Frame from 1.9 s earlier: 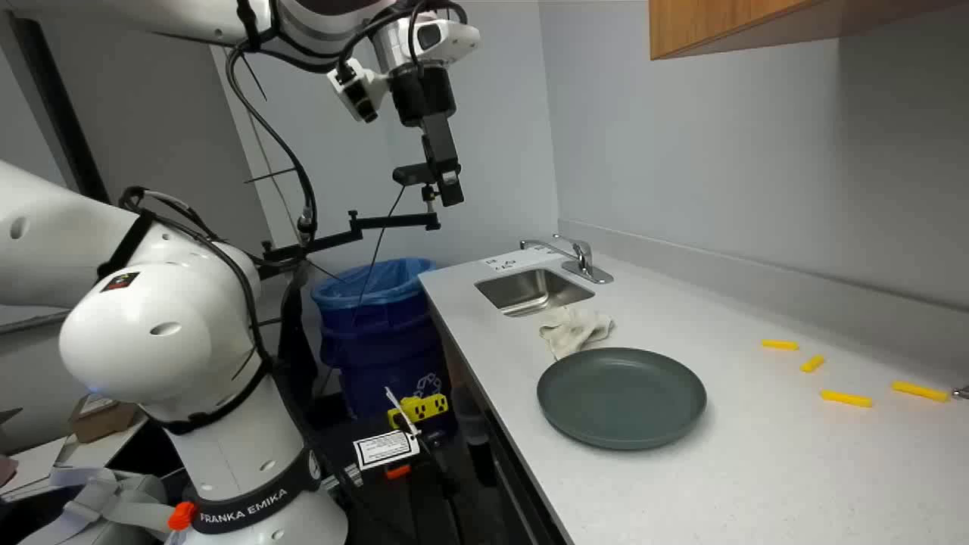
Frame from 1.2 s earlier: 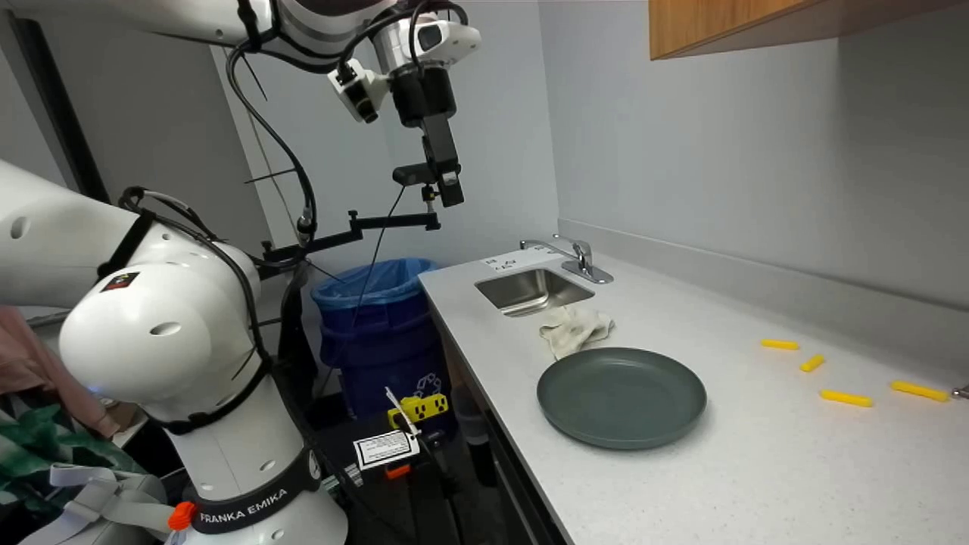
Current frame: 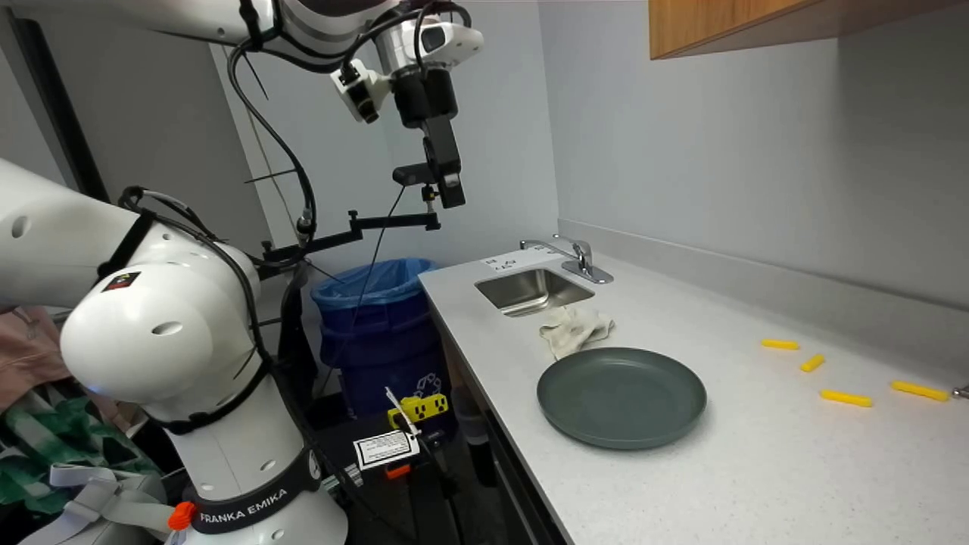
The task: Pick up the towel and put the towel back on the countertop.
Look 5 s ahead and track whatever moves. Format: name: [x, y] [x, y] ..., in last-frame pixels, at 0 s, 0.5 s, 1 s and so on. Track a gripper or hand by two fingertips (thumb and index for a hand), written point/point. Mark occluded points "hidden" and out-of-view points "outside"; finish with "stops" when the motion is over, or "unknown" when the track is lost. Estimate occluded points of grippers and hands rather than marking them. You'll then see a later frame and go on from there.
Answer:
human hand: outside outside outside [58, 291]/[83, 301] outside outside outside [171, 311]/[194, 320] [83, 324]/[108, 333] outside outside
gripper: [459, 204]/[453, 207] [460, 206]/[453, 208] [476, 211]/[463, 213] [488, 227]/[473, 227] [488, 228]/[472, 228] [506, 234]/[484, 233] [534, 266]/[509, 260] [552, 298]/[526, 288] [554, 299]/[528, 288] [568, 307]/[543, 294] [586, 315]/[560, 303]

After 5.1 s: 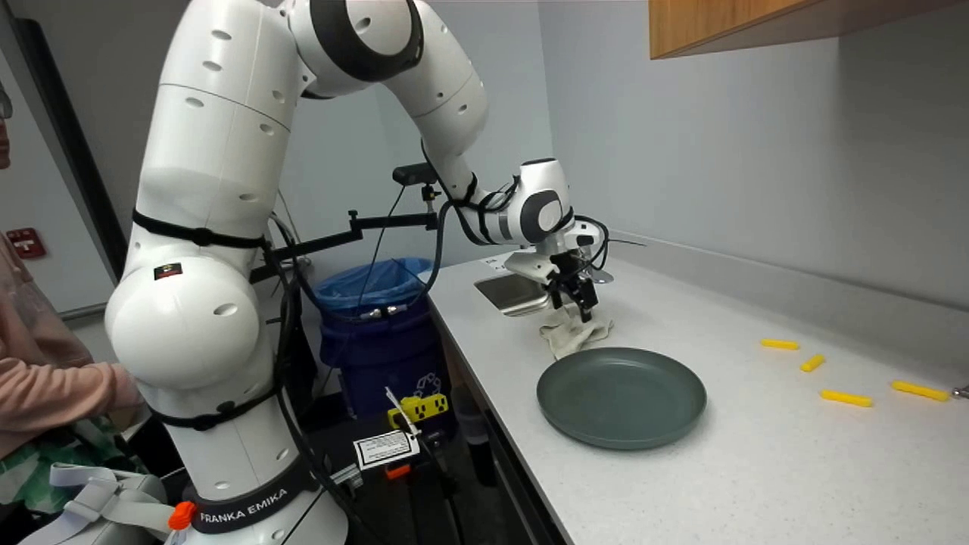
off-white towel: [575, 330] [576, 331] [580, 330] [573, 319] [577, 301] [584, 291] [583, 294] [606, 303] [616, 275] [621, 226] [645, 144]
human hand: outside [156, 367]/[177, 378] [130, 336]/[154, 345] [63, 289]/[102, 304] outside outside [94, 254]/[121, 266] [26, 242]/[50, 255] outside outside outside
gripper: [586, 320]/[559, 308] [588, 333]/[564, 323] [586, 328]/[577, 324] [578, 314]/[575, 313] [580, 291]/[577, 289] [593, 276]/[590, 275] [591, 280]/[588, 279] [608, 289]/[605, 287] [635, 278]/[632, 276] [632, 209]/[629, 207] [647, 120]/[644, 119]

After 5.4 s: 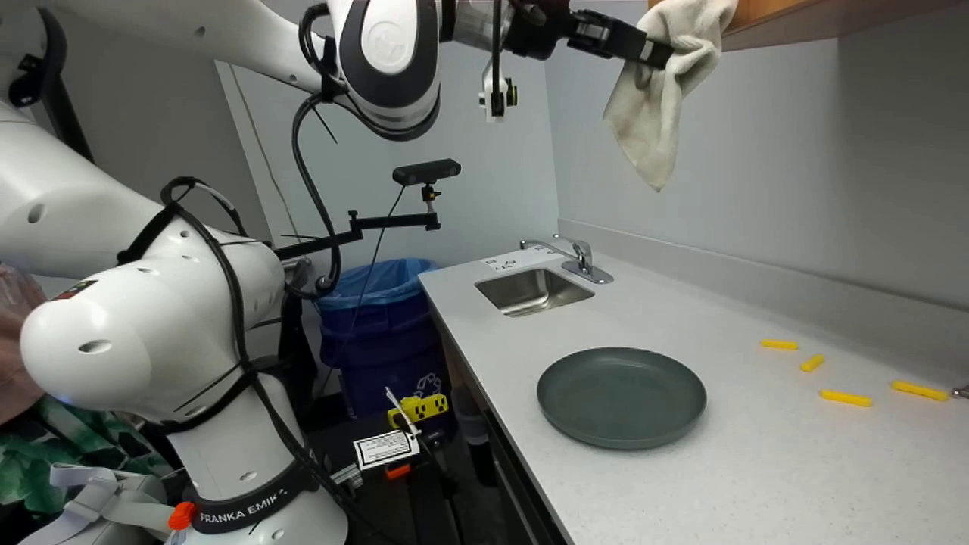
off-white towel: [665, 79] [663, 60] [662, 45] [664, 81] [667, 116] [679, 116] [668, 140] [639, 214] [607, 304] [589, 311] [572, 304]
gripper: [666, 58]/[663, 57] [668, 14]/[664, 14] [661, 3]/[656, 2] [654, 87]/[650, 86] [673, 108]/[669, 108] [688, 96]/[685, 96] [682, 113]/[679, 113] [629, 243]/[627, 241] [610, 307]/[607, 305] [588, 292]/[586, 290] [573, 296]/[570, 294]

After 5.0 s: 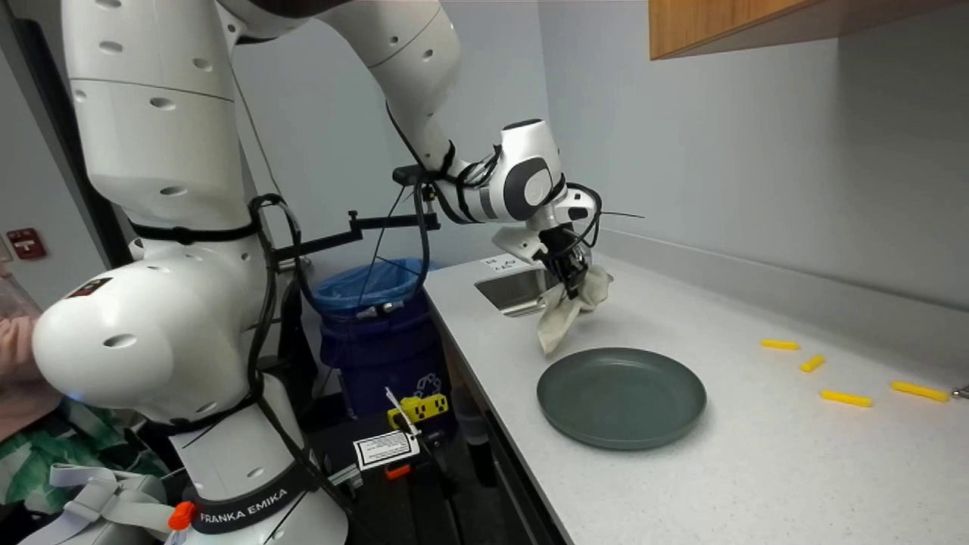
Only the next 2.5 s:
off-white towel: [572, 304] [572, 318] [571, 332] [571, 341] stops
gripper: [573, 296]/[570, 294] [593, 299]/[574, 288] [625, 291]/[594, 276] [628, 284]/[596, 269] [608, 274]/[578, 260] [607, 275]/[577, 260]

